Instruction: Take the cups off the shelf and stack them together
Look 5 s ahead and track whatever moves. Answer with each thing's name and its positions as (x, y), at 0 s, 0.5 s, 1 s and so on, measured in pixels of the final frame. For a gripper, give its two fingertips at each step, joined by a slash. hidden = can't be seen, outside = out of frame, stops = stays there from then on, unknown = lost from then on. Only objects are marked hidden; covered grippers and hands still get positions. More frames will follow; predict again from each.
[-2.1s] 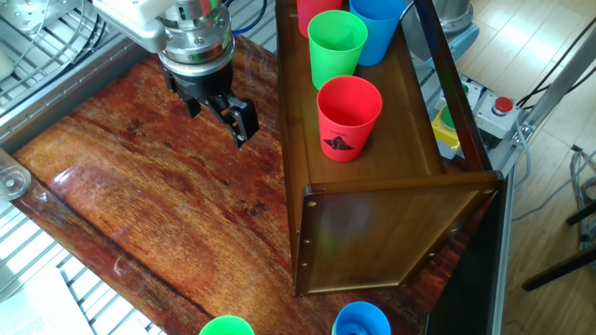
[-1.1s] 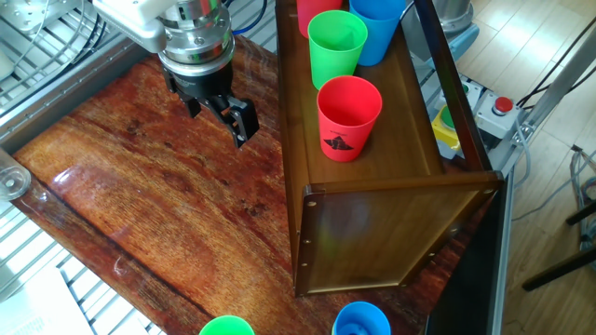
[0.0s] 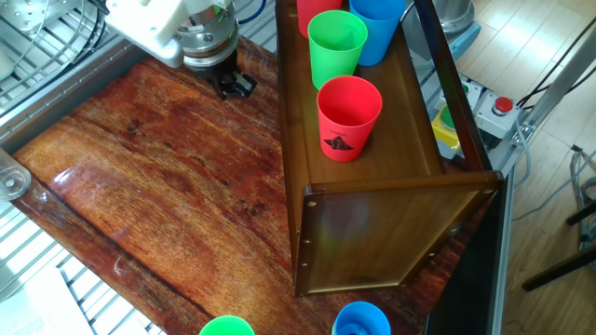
gripper: (226, 92)/(225, 92) (212, 85)/(212, 85) (196, 60)/(195, 59) (222, 19)/(221, 18) (235, 10)/(234, 10) (239, 18)/(238, 18) (253, 28)/(252, 28) outside outside outside outside

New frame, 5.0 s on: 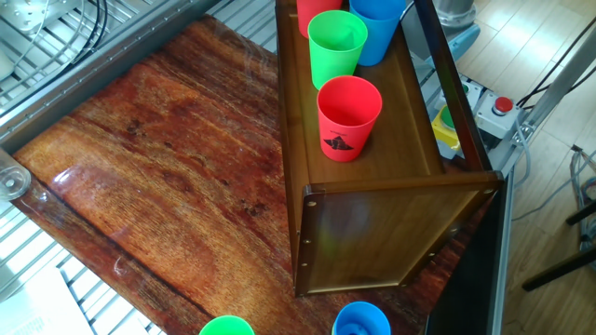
red plastic cup: (319, 6) (319, 6) (318, 8) (315, 11) (303, 11) (255, 25) (216, 56) (222, 61) (222, 60) (201, 75) (185, 97)
gripper: outside outside outside outside outside (224, 15)/(224, 15) (195, 54)/(194, 54) (206, 51)/(205, 51) (204, 47)/(203, 47) (175, 71)/(174, 71) (162, 95)/(161, 95)

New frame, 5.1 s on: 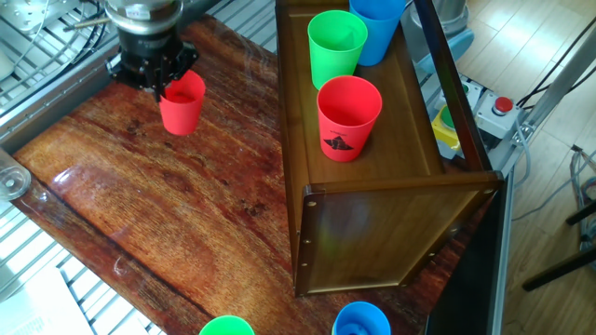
red plastic cup: (183, 101) (176, 95) (174, 105) (174, 118) (175, 137) (176, 149) (185, 145) (199, 142) stops
gripper: (161, 96)/(161, 96) (156, 87)/(155, 87) (158, 83)/(157, 83) (154, 115)/(150, 116) (165, 127)/(152, 130) (170, 130)/(158, 133) (162, 127)/(149, 131) (170, 119)/(156, 123) (211, 73)/(199, 75) (200, 62)/(199, 62) (209, 66)/(189, 70)

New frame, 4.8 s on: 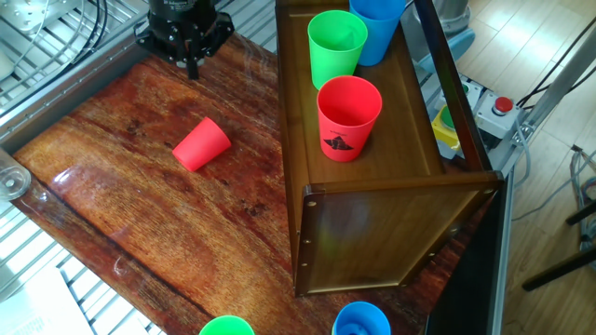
gripper: (195, 73)/(194, 73) (228, 43)/(198, 49) (269, 3)/(247, 7) (248, 1)/(247, 1) (264, 7)/(258, 8) outside outside outside outside outside outside

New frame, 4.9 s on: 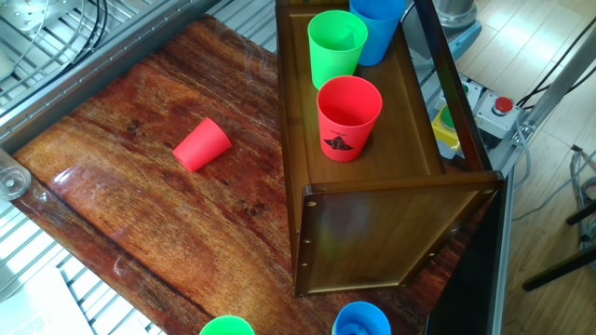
blue plastic cup: (375, 25) (375, 25) (375, 25) (375, 25) (375, 25) (375, 25) (375, 25) (376, 22) (372, 19) (360, 7) (311, 2)
gripper: outside outside outside (329, 2)/(307, 6) outside outside outside/(341, 1) (362, 3)/(344, 6) (351, 5)/(350, 5) outside outside

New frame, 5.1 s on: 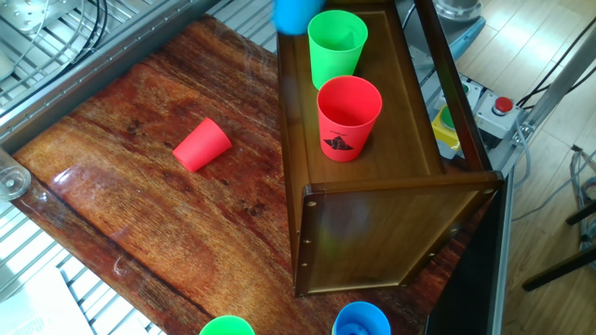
blue plastic cup: (300, 2) (247, 17) (236, 37) (240, 34) (229, 38) (222, 69) (217, 94) (221, 75) (207, 99) (197, 134) (210, 150)
gripper: outside (223, 9)/(223, 9) (227, 24)/(226, 24) (222, 15)/(221, 16) (214, 21)/(213, 21) (200, 67)/(199, 67) (201, 75)/(200, 75) (202, 59)/(201, 59) (186, 92)/(185, 92) (177, 125)/(176, 126) (187, 144)/(186, 144)

